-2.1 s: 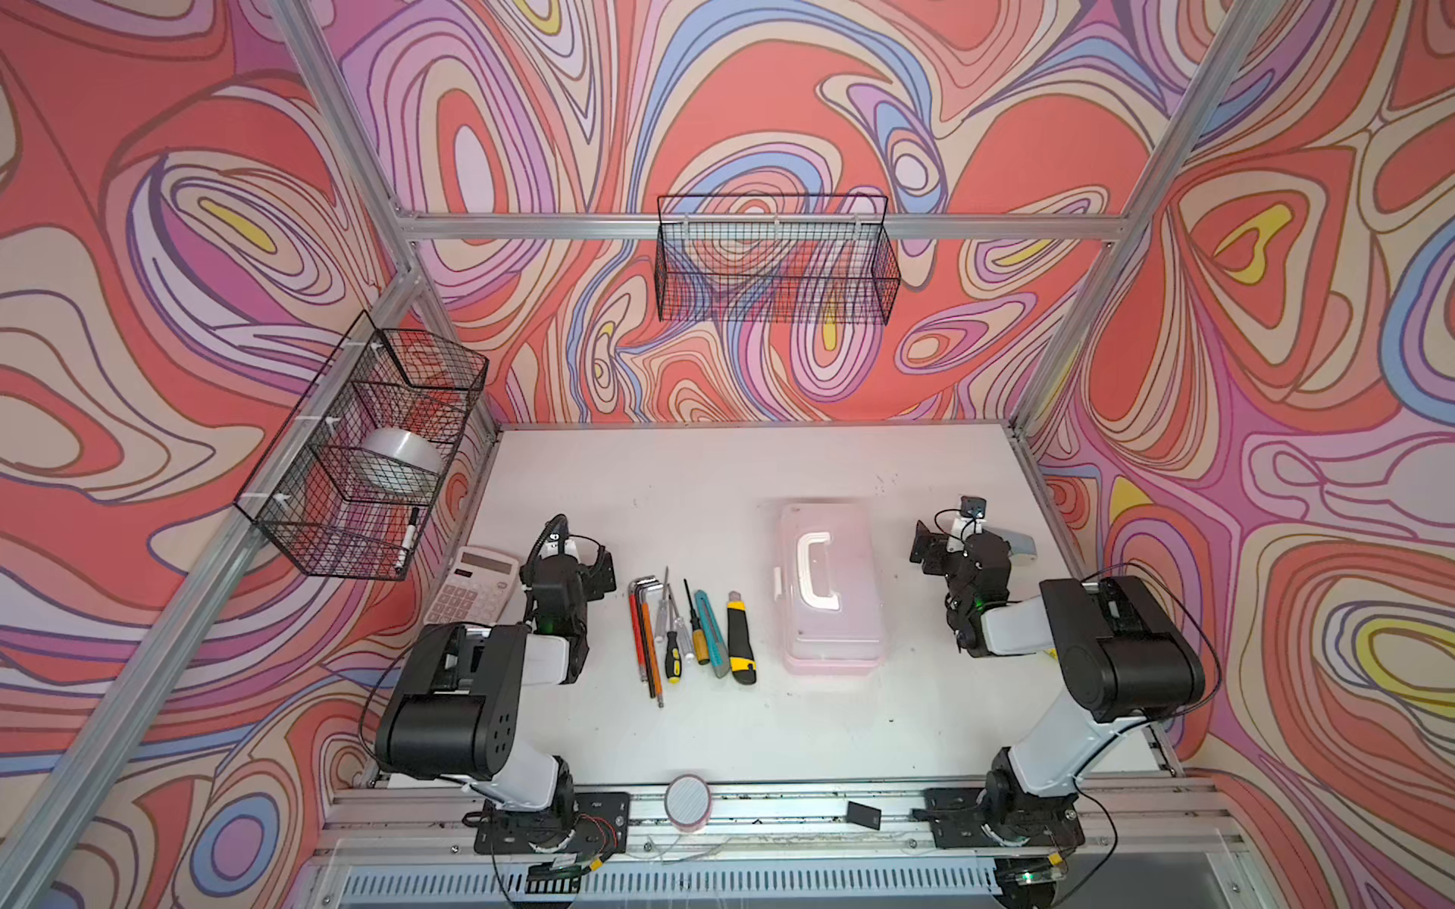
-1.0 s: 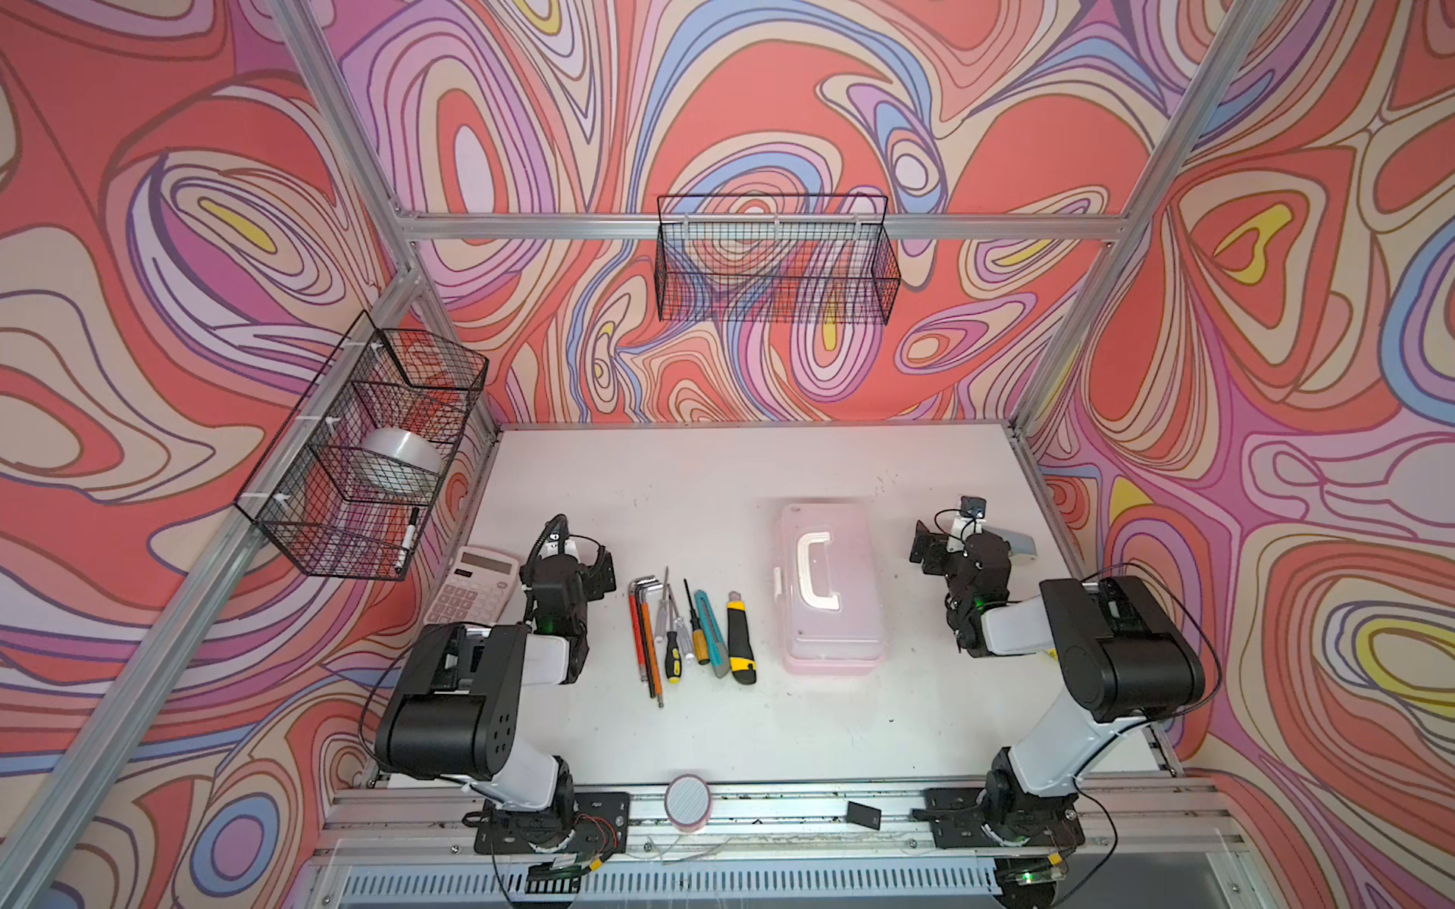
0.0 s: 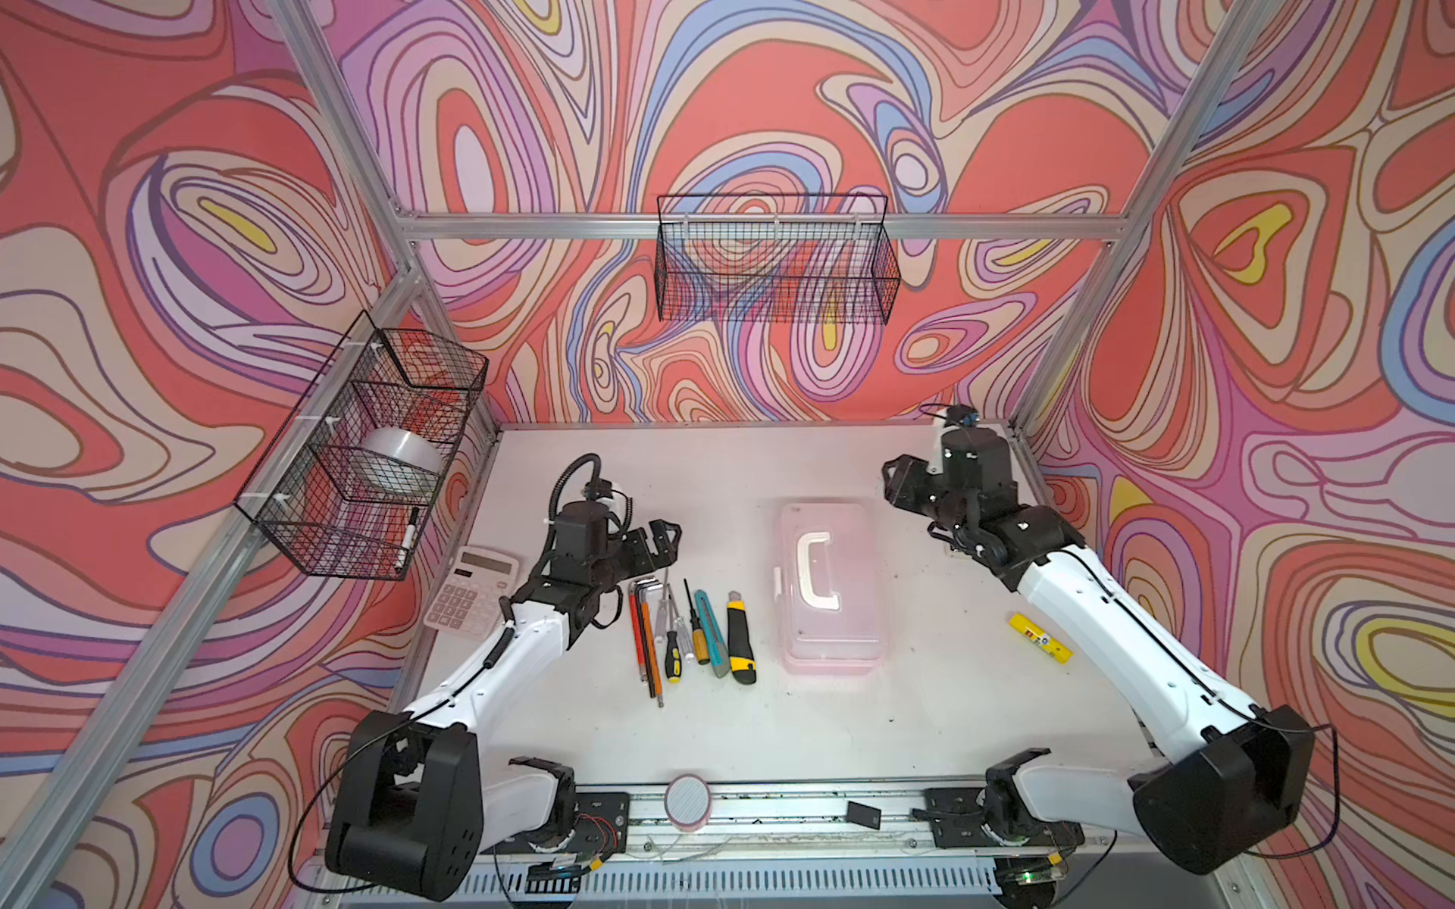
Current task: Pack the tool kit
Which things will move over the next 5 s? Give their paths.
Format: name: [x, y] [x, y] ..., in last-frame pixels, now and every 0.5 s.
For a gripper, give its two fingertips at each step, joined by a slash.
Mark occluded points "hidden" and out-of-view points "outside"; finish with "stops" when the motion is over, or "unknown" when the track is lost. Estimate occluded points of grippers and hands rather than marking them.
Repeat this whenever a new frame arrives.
robot's left gripper: [632, 544]/[678, 530] [705, 576]/[744, 570] [713, 586]/[750, 581] [718, 581]/[753, 577] [730, 591]/[766, 589] [745, 591]/[782, 591] [740, 591]/[777, 591] [738, 594]/[776, 597] [735, 565]/[765, 560] [755, 571]/[777, 561] [765, 573]/[780, 561]
robot's right gripper: [886, 467]/[913, 475] [795, 560]/[824, 566] [785, 576]/[809, 583] [792, 560]/[810, 568] [795, 557]/[813, 565] [788, 561]/[805, 569] [780, 559]/[792, 566] [785, 562]/[789, 564] [797, 555]/[799, 558] [812, 555]/[814, 558] [817, 544]/[817, 547]

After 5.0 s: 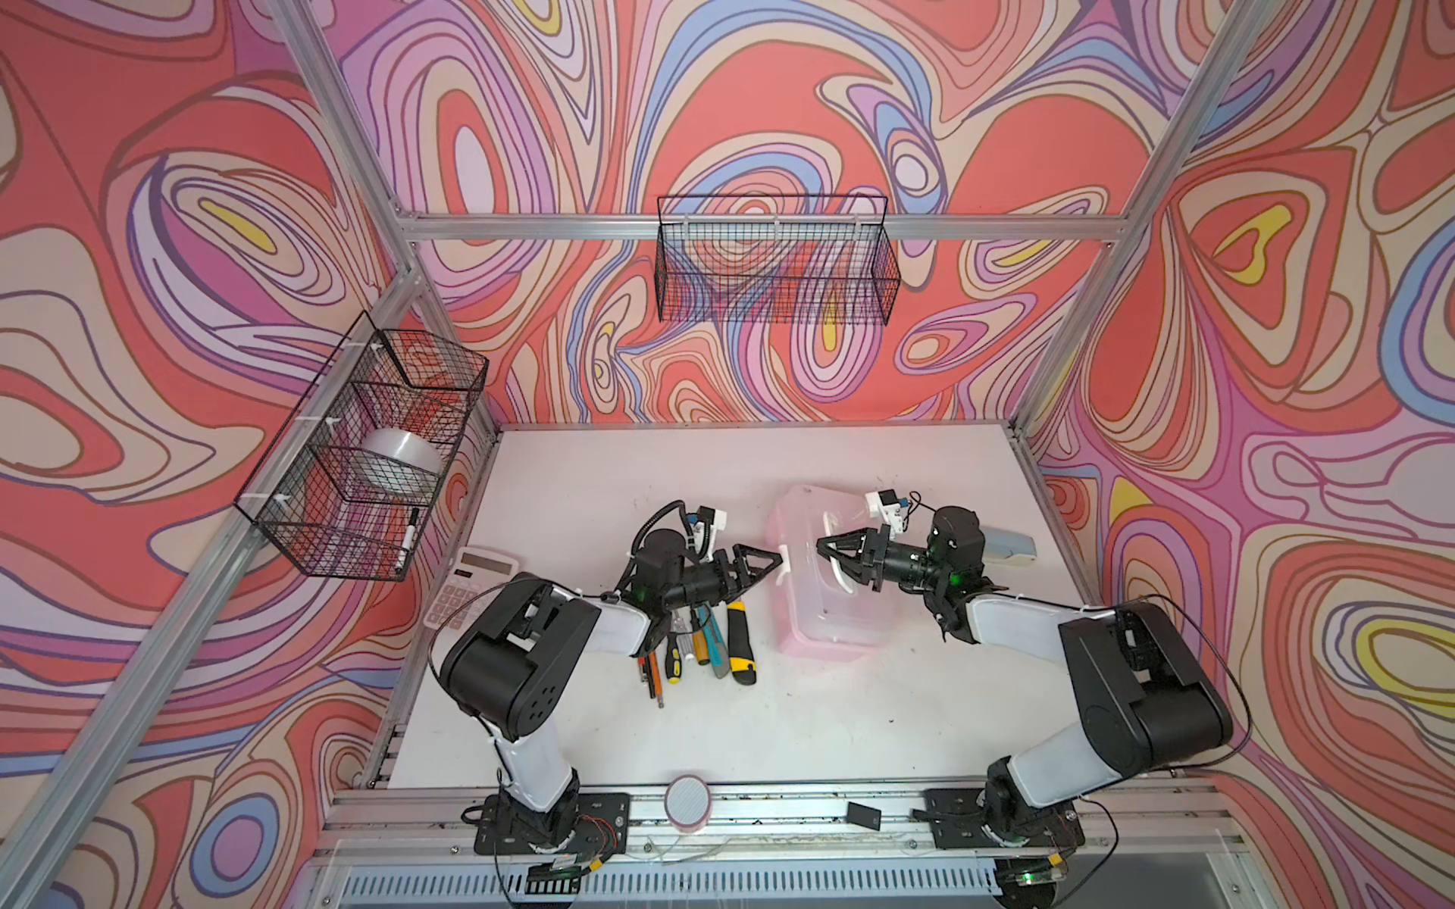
pink toolbox with clear lid: [832, 570] [832, 570] [828, 567] [830, 562] [825, 559] [808, 560] stops
robot's left gripper: [765, 573]/[780, 561] [774, 575]/[784, 560] [779, 557]/[785, 541] [761, 533]/[764, 519] [733, 526]/[742, 512] [749, 533]/[768, 521] [763, 535]/[785, 525] [756, 538]/[782, 529] [769, 529]/[795, 520] [774, 522]/[799, 512] [810, 497]/[837, 489]
robot's right gripper: [817, 544]/[817, 547] [817, 544]/[817, 547] [818, 539]/[818, 543] [814, 539]/[815, 542] [801, 534]/[803, 537] [789, 526]/[790, 530] [797, 529]/[797, 532] [803, 524]/[802, 528] [805, 527]/[803, 535] [812, 521]/[818, 537] [884, 498]/[905, 514]

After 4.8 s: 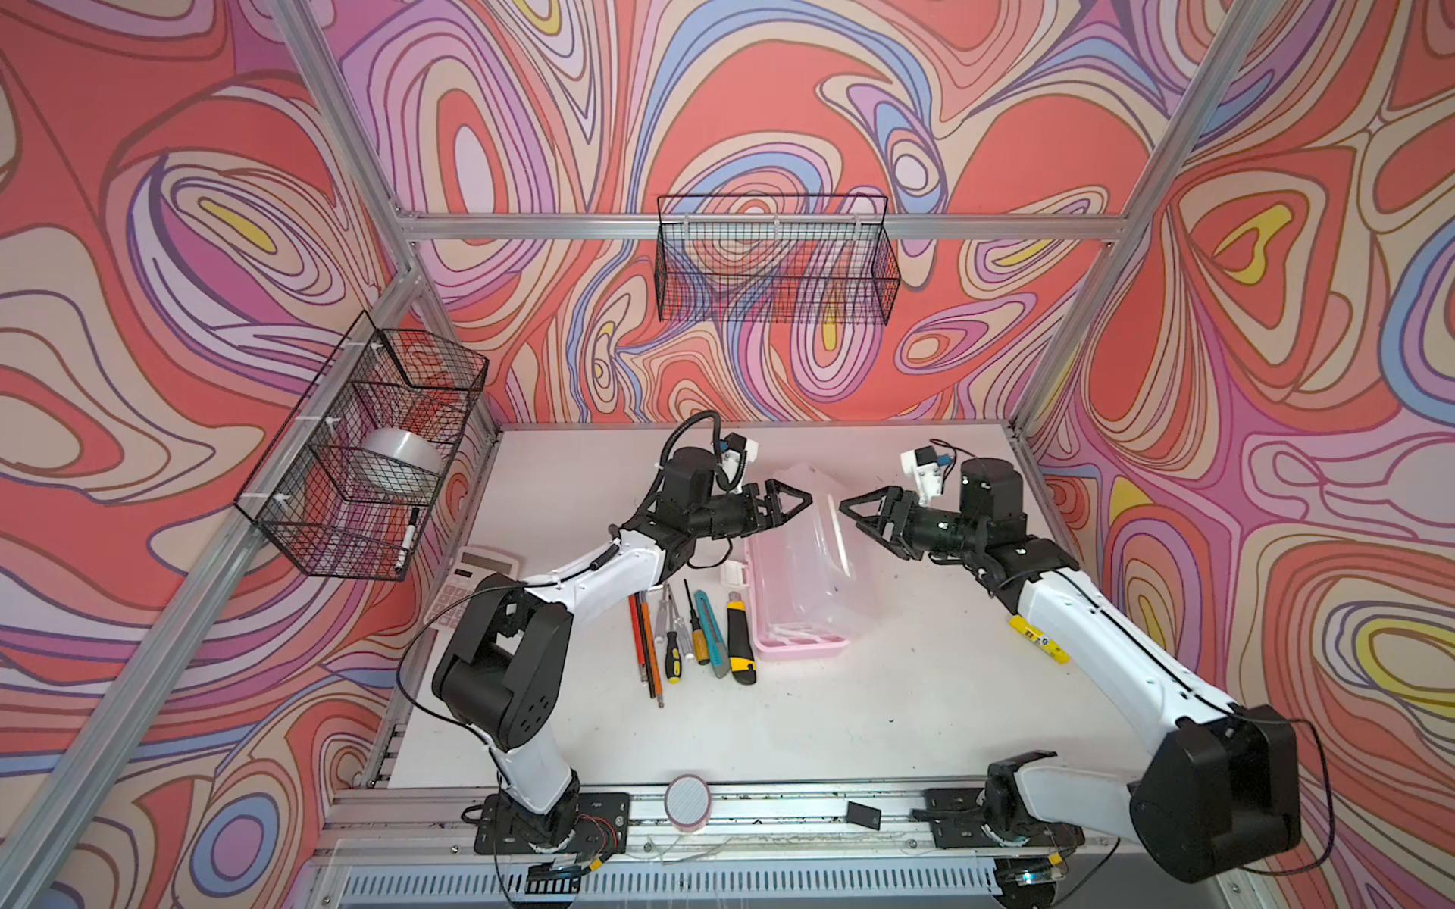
pink toolbox with clear lid: [807, 564] [819, 568] [817, 568] [811, 566] [821, 566] [839, 567] [858, 568] stops
robot's left gripper: [785, 510]/[811, 501] [848, 489]/[876, 483] [838, 502]/[876, 497] [834, 486]/[876, 480] [835, 479]/[876, 475] [792, 506]/[838, 507] [767, 532]/[814, 533] [688, 540]/[742, 537] [619, 605]/[652, 598] [615, 619]/[638, 611] [619, 624]/[635, 619]
robot's right gripper: [841, 505]/[857, 521] [890, 517]/[915, 535] [907, 520]/[943, 536] [855, 537]/[906, 533] [860, 553]/[920, 543] [887, 549]/[949, 541] [877, 548]/[938, 541] [867, 546]/[913, 548] [811, 552]/[848, 551] stops

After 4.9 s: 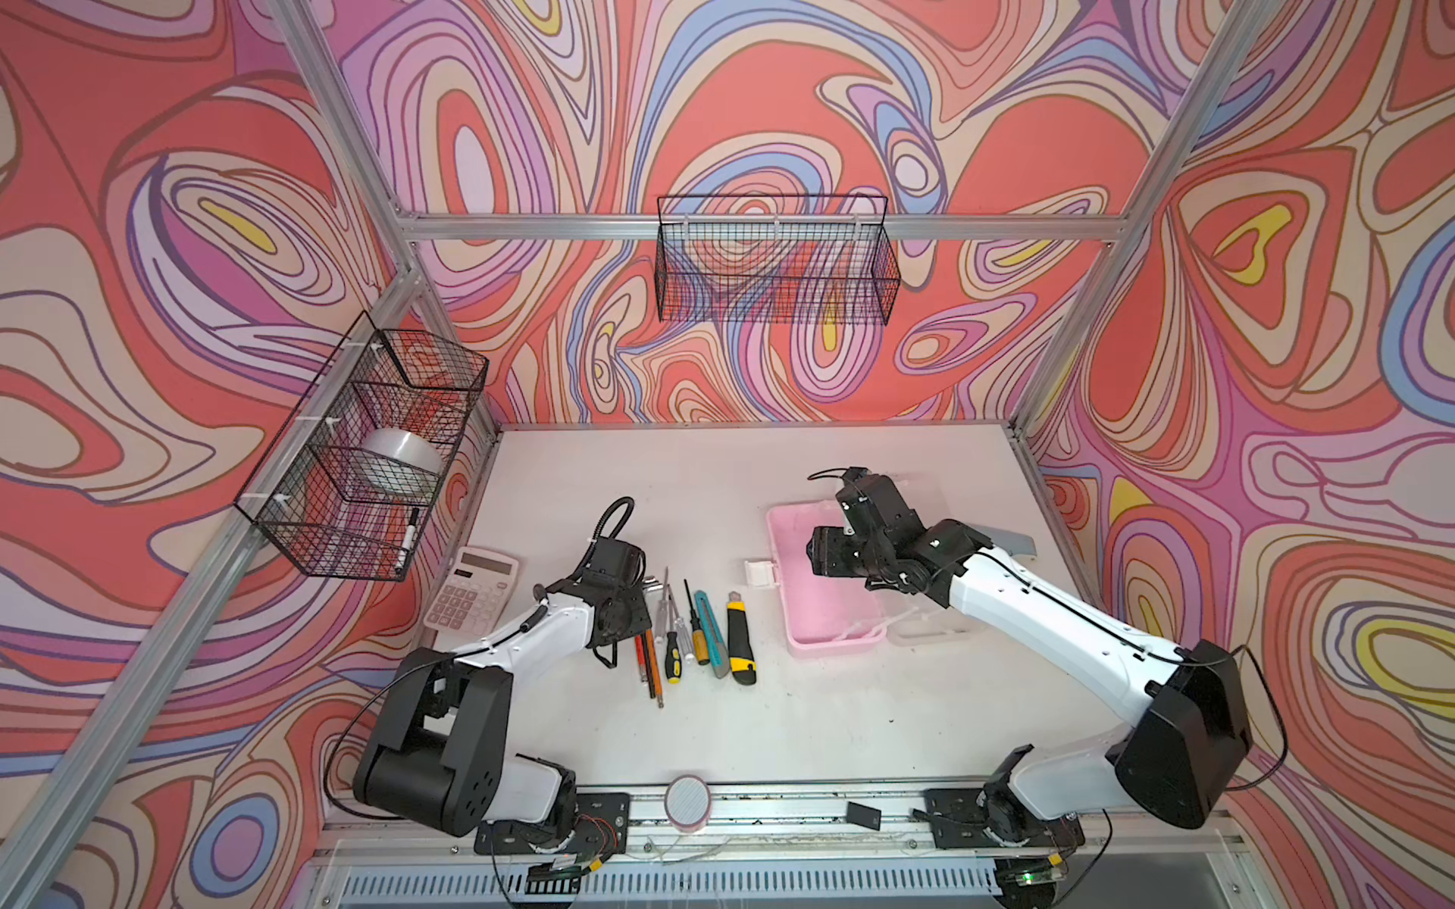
red hex key: [639, 632] [639, 632] [635, 632] [634, 632] [629, 634] [693, 601] [768, 569] [806, 577] [808, 587] stops
robot's left gripper: [619, 624]/[634, 618] [621, 622]/[636, 617] [625, 614]/[633, 611] [627, 610]/[631, 609] [622, 612]/[625, 611] [639, 573]/[642, 572] [772, 543]/[775, 542] [800, 557]/[802, 556] [802, 562]/[805, 561] [803, 555]/[813, 553] [762, 527]/[788, 526]
robot's right gripper: [808, 548]/[845, 549] [806, 551]/[842, 551] [807, 555]/[842, 555] [807, 555]/[843, 555] [805, 559]/[840, 558] [807, 551]/[842, 551] [842, 520]/[878, 526] [859, 532]/[896, 539] [860, 538]/[897, 544] [858, 540]/[894, 547] [846, 541]/[879, 545]

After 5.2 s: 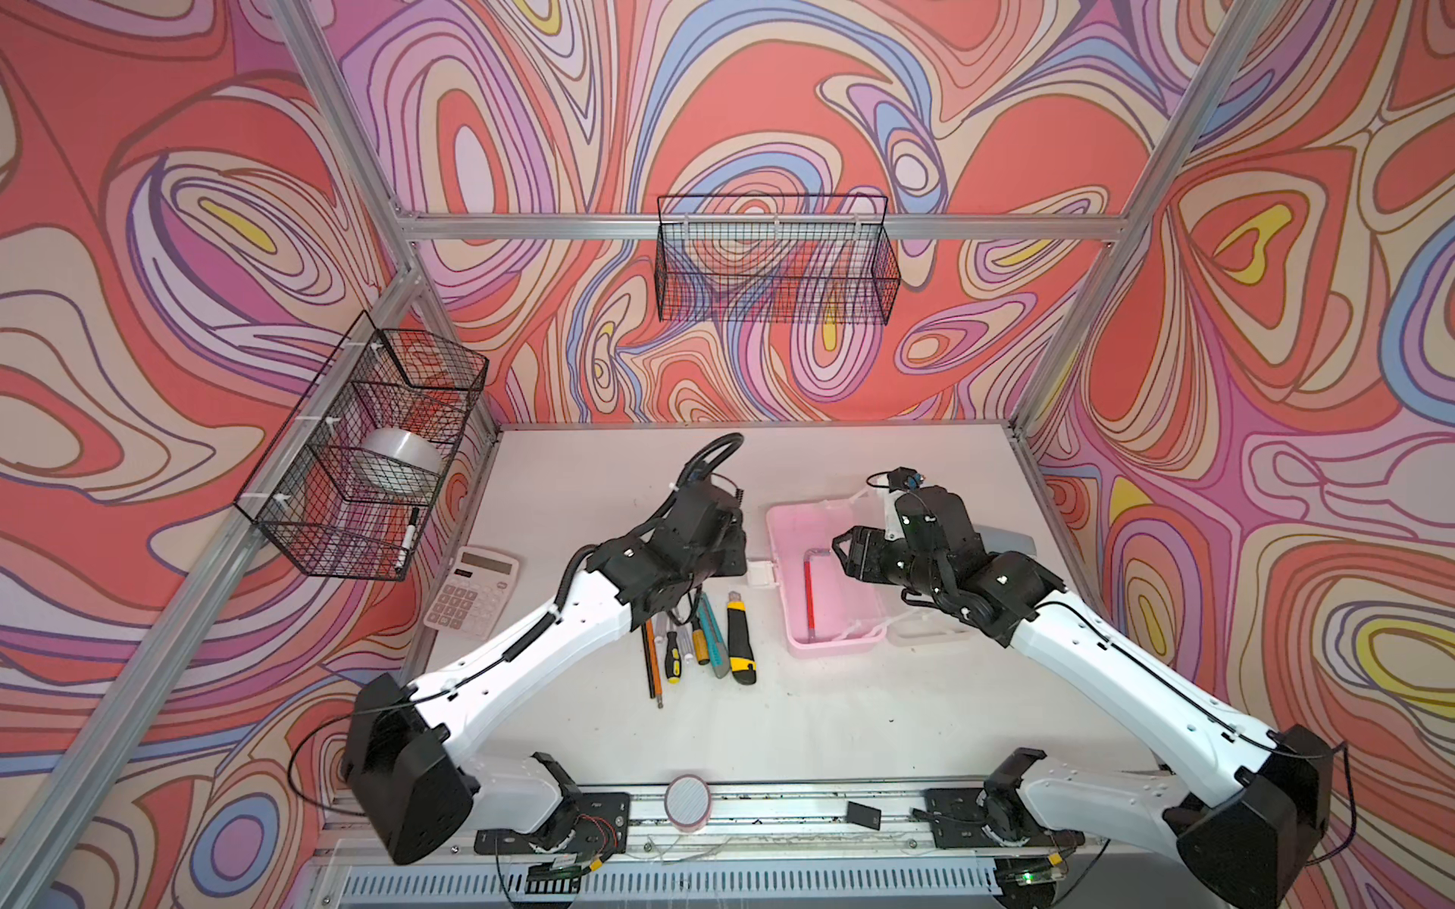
black hex key: [646, 636] [646, 636] [646, 636] [646, 636] [646, 636] [646, 636] [646, 640] [648, 595] [701, 568] [775, 564] [797, 578]
robot's left gripper: [716, 539]/[744, 537] [614, 618]/[639, 611] [623, 621]/[639, 615] [631, 617]/[643, 612] [632, 616]/[643, 612] [636, 611]/[642, 609] [640, 607]/[641, 607] [636, 564]/[638, 563] [697, 531]/[698, 531] [773, 528]/[774, 528] [793, 540]/[794, 540]
robot's right gripper: [833, 543]/[864, 546] [788, 571]/[817, 570] [786, 573]/[815, 573] [782, 571]/[812, 571] [781, 570]/[810, 570] [782, 569]/[812, 569] [783, 568]/[813, 568] [790, 563]/[819, 564] [814, 552]/[843, 556] [842, 550]/[873, 556] [852, 559]/[882, 565]

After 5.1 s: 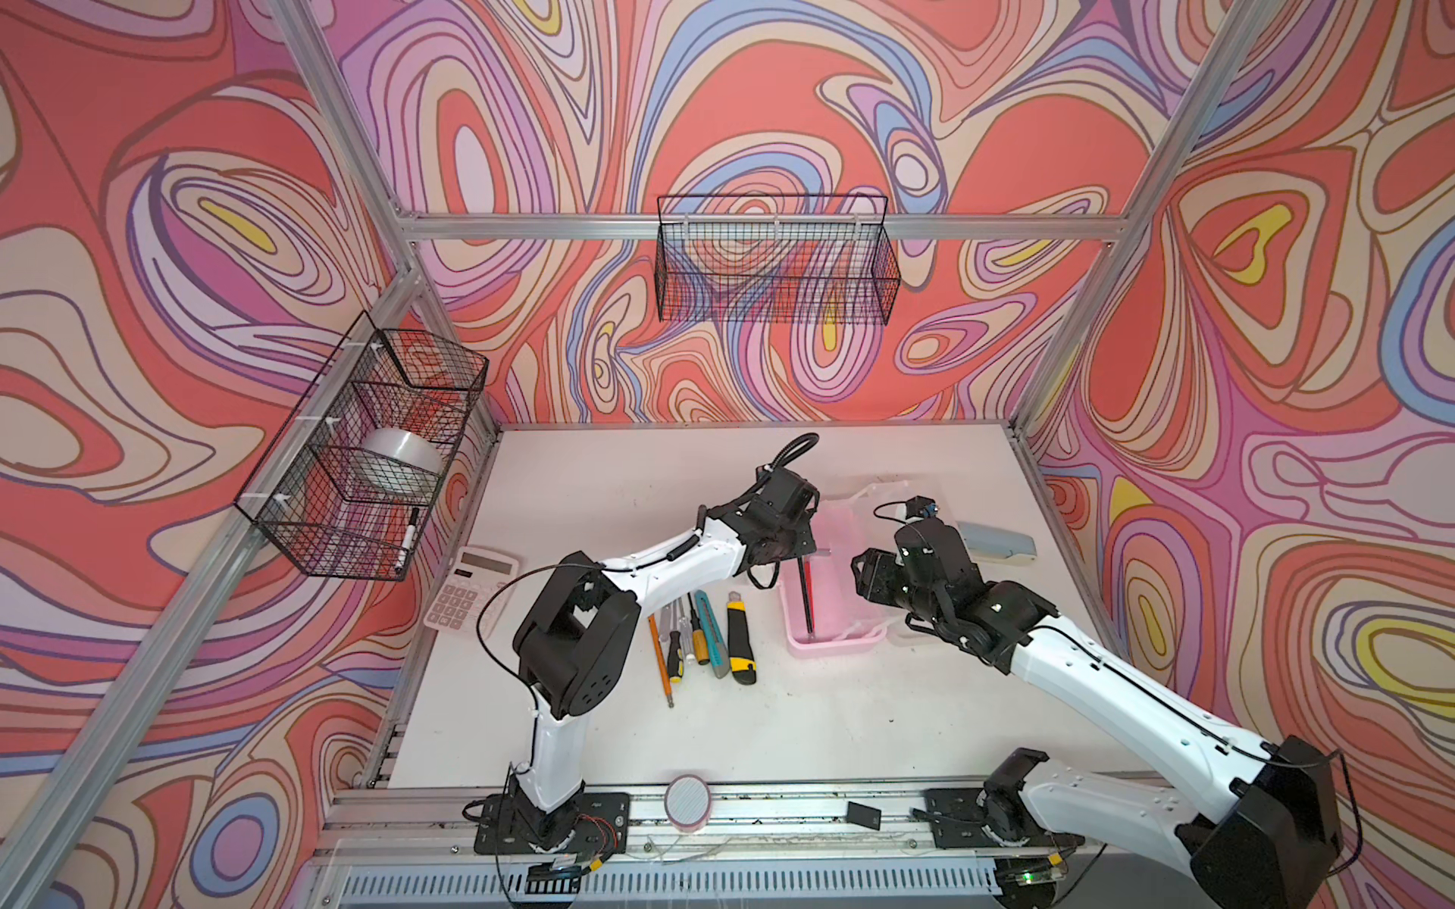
robot's left gripper: [798, 538]/[799, 538] [798, 545]/[799, 545] [792, 553]/[799, 552] [780, 530]/[799, 530] [708, 542]/[738, 542] [662, 558]/[691, 554] [631, 599]/[651, 593] [642, 612]/[655, 608] stops
robot's right gripper: [854, 561]/[885, 568] [855, 561]/[885, 568] [854, 561]/[885, 567] [841, 544]/[872, 548] [826, 546]/[855, 549] [824, 544]/[853, 546] [823, 547]/[851, 550] stops

